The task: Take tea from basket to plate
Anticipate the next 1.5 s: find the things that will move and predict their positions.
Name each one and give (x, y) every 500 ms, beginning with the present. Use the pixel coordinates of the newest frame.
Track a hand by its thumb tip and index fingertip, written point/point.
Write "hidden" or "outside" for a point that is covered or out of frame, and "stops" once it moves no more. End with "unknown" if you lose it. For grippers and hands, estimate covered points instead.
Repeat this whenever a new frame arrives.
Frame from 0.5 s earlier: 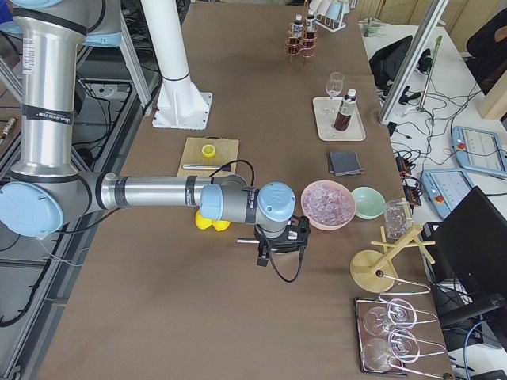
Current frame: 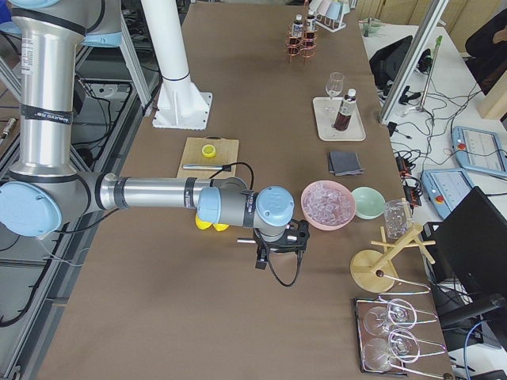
person's hand: (497, 40)/(494, 42) (499, 40)/(496, 43) (497, 44)/(495, 46) (471, 62)/(466, 66)

